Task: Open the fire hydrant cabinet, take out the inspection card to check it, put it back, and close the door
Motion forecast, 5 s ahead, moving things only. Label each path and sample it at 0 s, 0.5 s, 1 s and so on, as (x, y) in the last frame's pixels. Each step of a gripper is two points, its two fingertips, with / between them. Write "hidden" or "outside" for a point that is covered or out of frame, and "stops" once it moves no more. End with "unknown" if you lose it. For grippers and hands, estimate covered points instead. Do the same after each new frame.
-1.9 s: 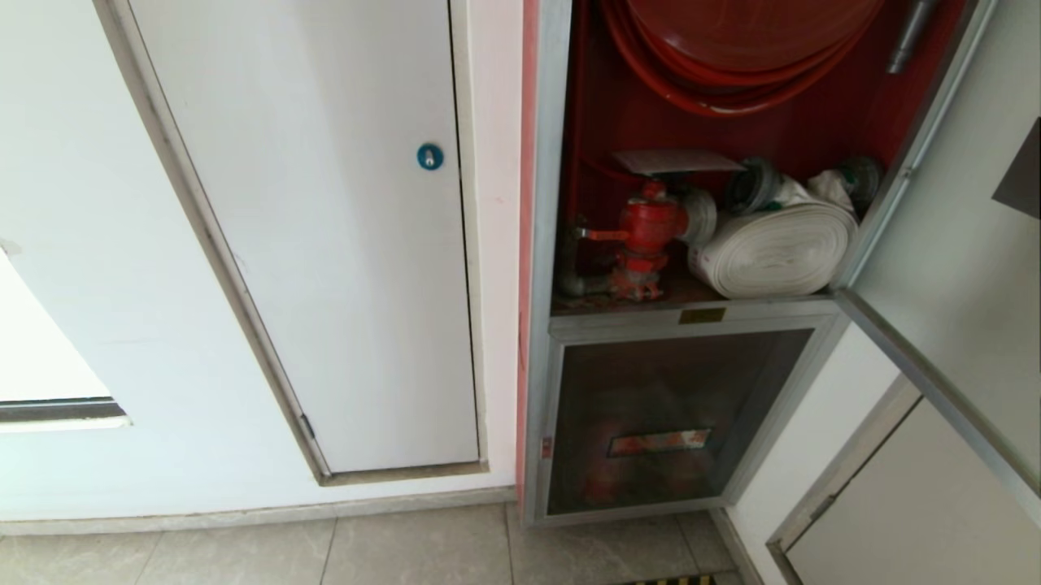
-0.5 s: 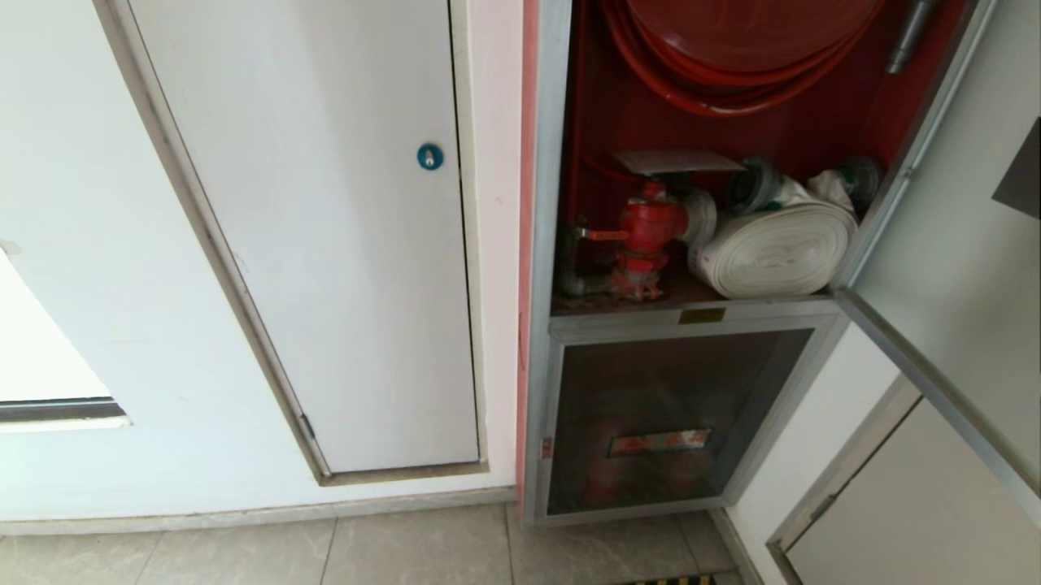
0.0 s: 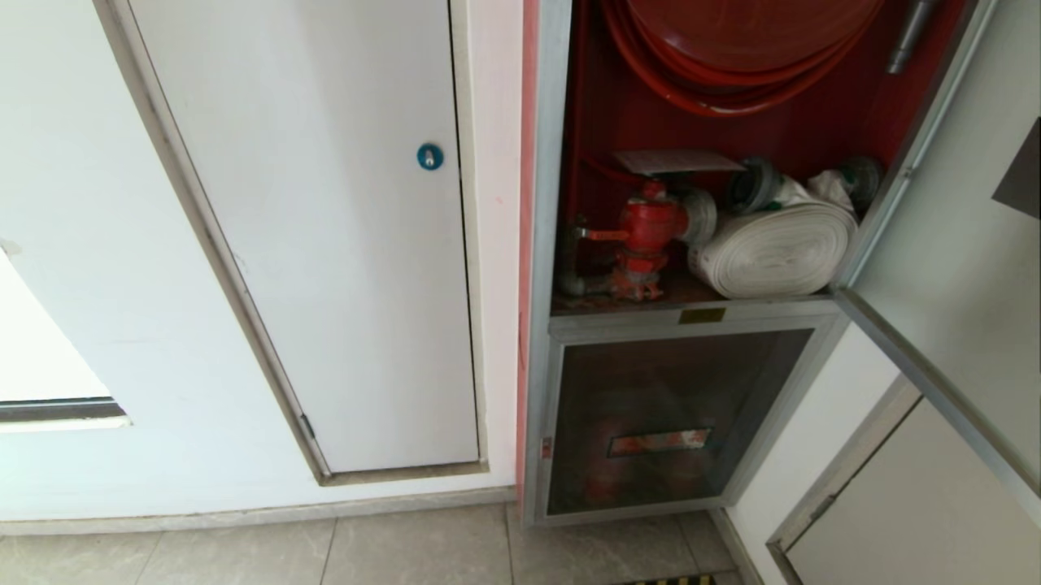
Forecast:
laminated inspection card: (678, 161) (678, 161) (678, 161) (691, 170) (717, 190) (757, 221) (796, 250) (823, 270) stops
frosted glass cabinet door: (979, 247) (979, 247) (979, 247) (993, 266) (1009, 309) (1022, 370) (1033, 422) hidden hidden hidden hidden

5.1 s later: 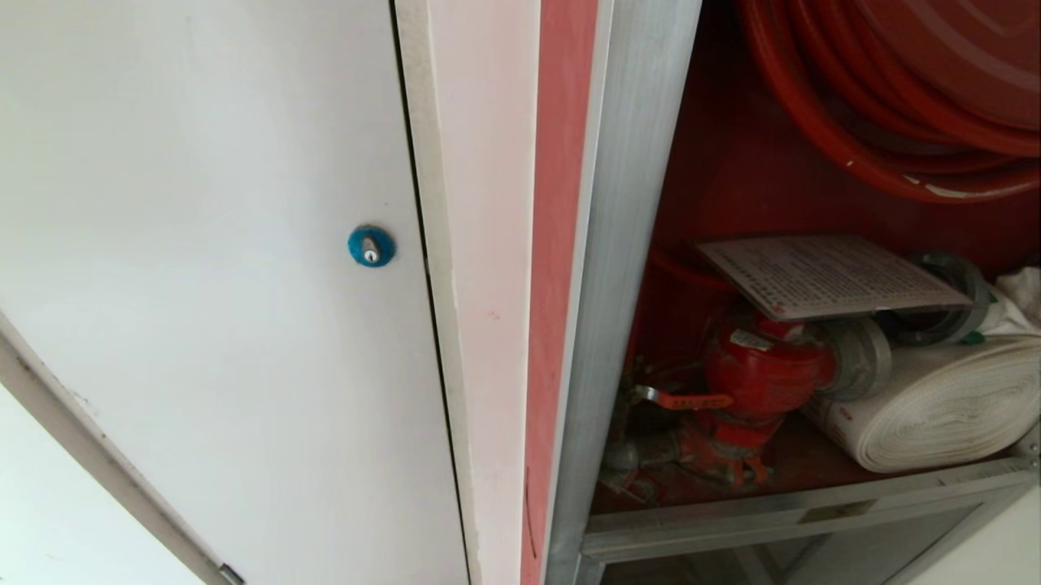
black robot gripper: outside outside outside outside outside outside outside outside (964, 242)/(908, 355) (907, 229)/(857, 337) (869, 254)/(847, 304)

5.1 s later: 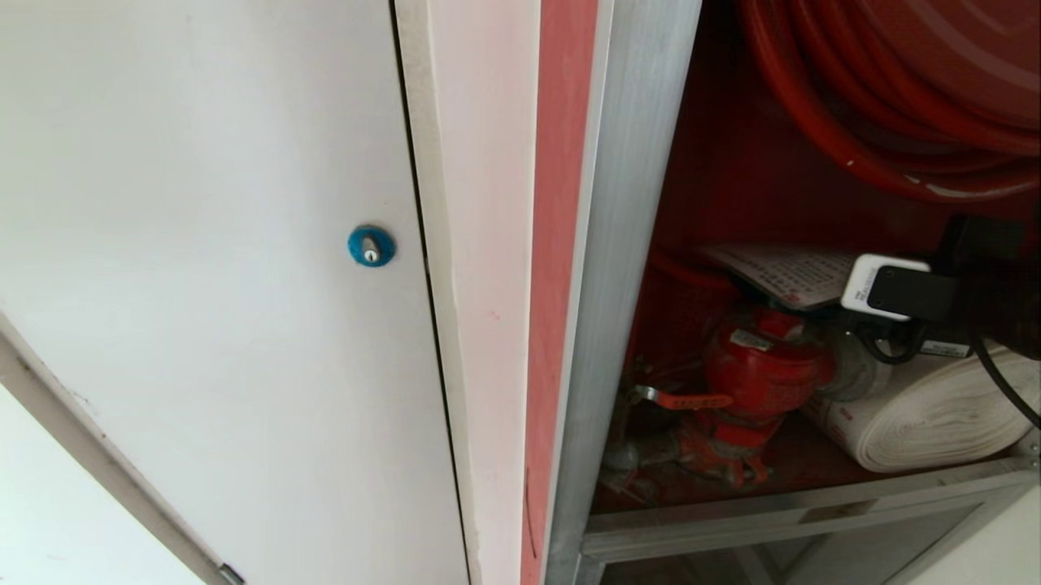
laminated inspection card: (828, 271) (845, 268) (891, 290) (962, 309) (998, 320) (1017, 394) (1013, 465) (904, 297) (771, 305) (710, 356) (685, 374)
black robot gripper: (862, 267)/(851, 292) (904, 269)/(901, 280) (984, 276)/(979, 288) outside outside outside outside (927, 458)/(922, 447) (836, 491)/(832, 477) (770, 529)/(767, 515) (751, 561)/(750, 546)

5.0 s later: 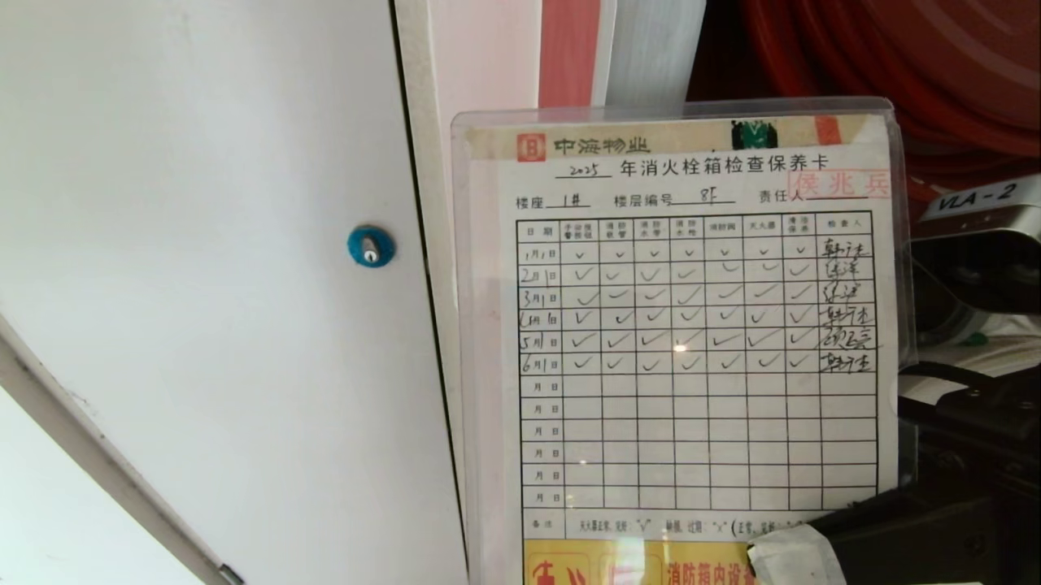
laminated inspection card: (685, 374) (693, 361) (717, 338) (836, 299) (966, 323) (953, 307) (939, 292) (914, 274) (865, 252) (834, 259) (825, 274)
black robot gripper: (751, 561)/(750, 546) (760, 556)/(759, 541) (780, 546)/(779, 532) (836, 518)/(833, 505) outside outside outside outside (914, 250)/(913, 260) (881, 250)/(876, 267) (906, 219)/(872, 312)

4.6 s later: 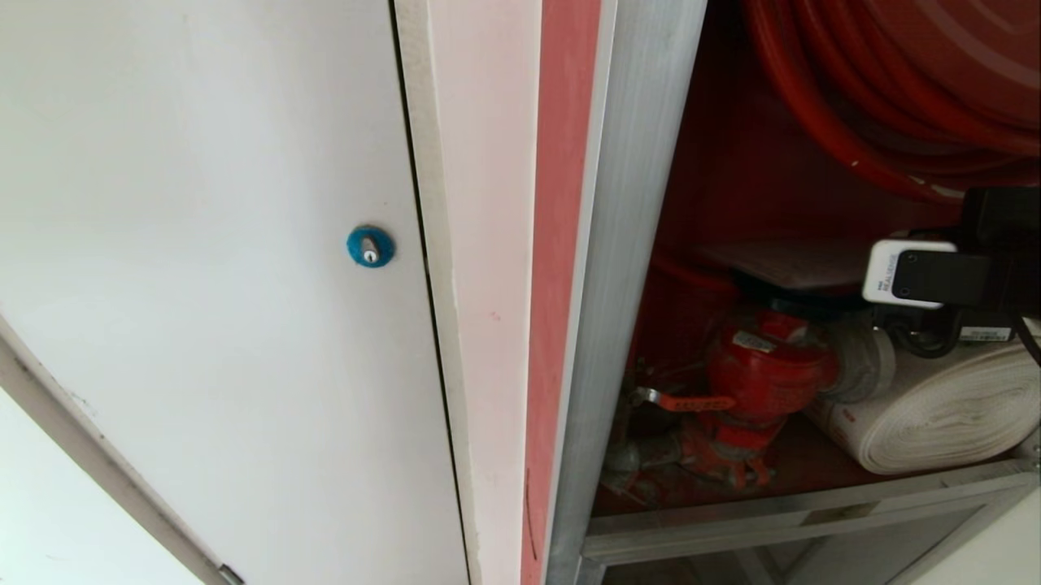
black robot gripper: (878, 249)/(872, 273) (913, 216)/(875, 321) (953, 237)/(924, 353) outside outside outside outside outside outside outside outside

